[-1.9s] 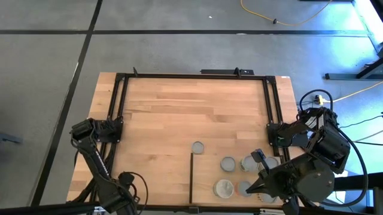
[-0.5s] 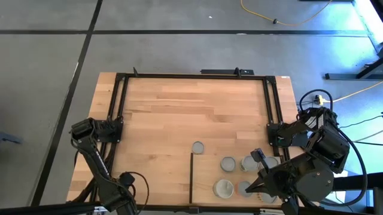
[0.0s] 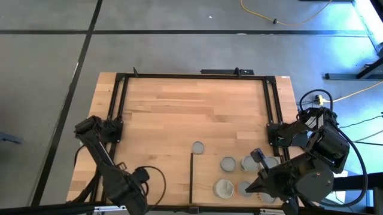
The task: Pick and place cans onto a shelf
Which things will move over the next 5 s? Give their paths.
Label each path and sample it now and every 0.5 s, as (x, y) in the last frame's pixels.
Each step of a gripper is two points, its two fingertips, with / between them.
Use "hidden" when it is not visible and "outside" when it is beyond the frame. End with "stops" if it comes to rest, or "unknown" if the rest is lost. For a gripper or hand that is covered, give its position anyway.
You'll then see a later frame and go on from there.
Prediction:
blue and yellow labelled can: hidden (157, 179) (172, 169) (182, 173) (192, 178) (197, 181) (201, 182) (206, 176) (212, 167) (214, 166) (211, 170)
robot's left gripper: (128, 186)/(128, 186) (149, 182)/(149, 182) (162, 172)/(162, 172) (177, 168)/(177, 168) (186, 178)/(186, 178) (188, 185)/(188, 185) (189, 185)/(189, 185) (189, 185)/(188, 187) (189, 182)/(189, 183) (190, 174)/(190, 174) (182, 162)/(182, 162)
robot's right gripper: (246, 191)/(246, 191) (246, 190)/(246, 190) (246, 190)/(246, 190) (244, 186)/(244, 186) (244, 184)/(244, 183) (244, 183)/(244, 183) (244, 184)/(244, 183) (245, 183)/(245, 183) (245, 183)/(245, 183) (242, 179)/(242, 179) (233, 168)/(233, 168)

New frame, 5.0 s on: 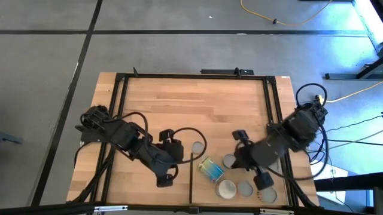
robot's left gripper: (182, 162)/(182, 162) (174, 148)/(174, 148) (155, 136)/(155, 136) (152, 140)/(152, 140) (153, 140)/(153, 140) (153, 141)/(153, 141) stops
robot's right gripper: (233, 168)/(233, 168) (224, 158)/(224, 158) (211, 144)/(211, 144) (204, 144)/(203, 143) (205, 148)/(203, 146) (206, 155)/(204, 153) (206, 156)/(204, 155) (205, 157)/(203, 155) stops

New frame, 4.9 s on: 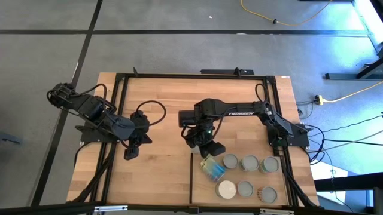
robot's left gripper: (152, 142)/(152, 142) (151, 144)/(151, 144) (151, 144)/(151, 144) (151, 144)/(151, 144) (151, 144)/(151, 144) (151, 144)/(151, 144) (159, 144)/(159, 144) (181, 153)/(180, 157) (202, 175)/(201, 179) (207, 174)/(207, 178) (210, 173)/(210, 176)
robot's right gripper: (205, 158)/(203, 157) (205, 160)/(203, 159) (205, 160)/(203, 159) (208, 162)/(206, 161) (207, 162)/(206, 161) (204, 151)/(202, 149) (213, 148)/(212, 146) (233, 144)/(232, 142) (246, 140)/(245, 137) stops

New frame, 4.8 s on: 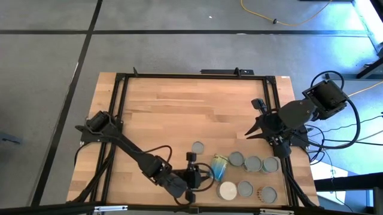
blue and yellow labelled can: (218, 168) (218, 166) (219, 163) stops
robot's left gripper: (210, 173)/(210, 177) (211, 171)/(211, 174) (211, 170)/(211, 174) (211, 169)/(212, 172) (210, 167)/(210, 171) (208, 155)/(208, 159) (196, 154)/(196, 157) (183, 142)/(183, 146) (184, 136)/(184, 140) (185, 133)/(185, 136) (185, 132)/(185, 135)
robot's right gripper: (247, 139)/(246, 136) (247, 139)/(246, 136) (247, 139)/(246, 136) (247, 139)/(246, 136) (247, 139)/(246, 137) (242, 143)/(241, 140) (228, 145)/(227, 143) (225, 145)/(224, 143) (224, 144)/(223, 142) (224, 146)/(222, 145) (222, 149)/(221, 148)

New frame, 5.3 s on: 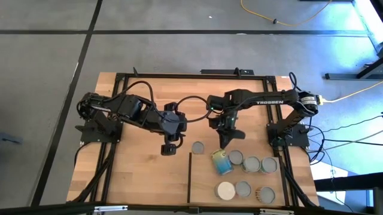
blue and yellow labelled can: (221, 162) (216, 163) (211, 164) (209, 164) (208, 164) (208, 164) (207, 165) stops
robot's left gripper: (185, 132)/(185, 135) (185, 132)/(185, 135) (185, 132)/(185, 135) (185, 132)/(185, 135) (185, 132)/(185, 136) (185, 132)/(185, 136) (185, 132)/(185, 136) (185, 132)/(185, 136) (185, 132)/(185, 136) (183, 139)/(182, 143) (188, 170)/(186, 173)
robot's right gripper: (222, 149)/(221, 148) (222, 150)/(221, 149) (216, 149)/(214, 148) (212, 151)/(211, 150) (211, 151)/(210, 150) (211, 152)/(209, 151) stops

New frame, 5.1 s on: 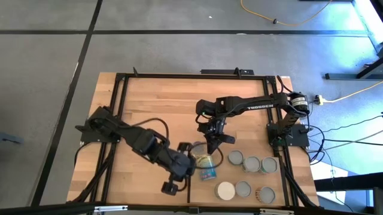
blue and yellow labelled can: (206, 167) (207, 168) (207, 168) (207, 168) (207, 168) (207, 168) (208, 170) (210, 172) (211, 175) (208, 174) (205, 173)
robot's left gripper: (191, 174)/(189, 178) (192, 184)/(190, 188) (194, 185)/(193, 189) (198, 186)/(196, 189) (202, 188)/(200, 191) (202, 184)/(200, 186) (203, 181)/(201, 184) (204, 178)/(202, 181) (203, 178)/(201, 181) (199, 175)/(198, 178) (196, 167)/(194, 170)
robot's right gripper: (210, 154)/(208, 154) (210, 158)/(209, 157) (210, 158)/(209, 157) (210, 158)/(209, 157) (210, 158)/(209, 157) (210, 158)/(209, 157) (212, 160)/(210, 160) (212, 164)/(211, 163) (209, 163)/(209, 163) (207, 160)/(207, 160) (205, 157)/(205, 157)

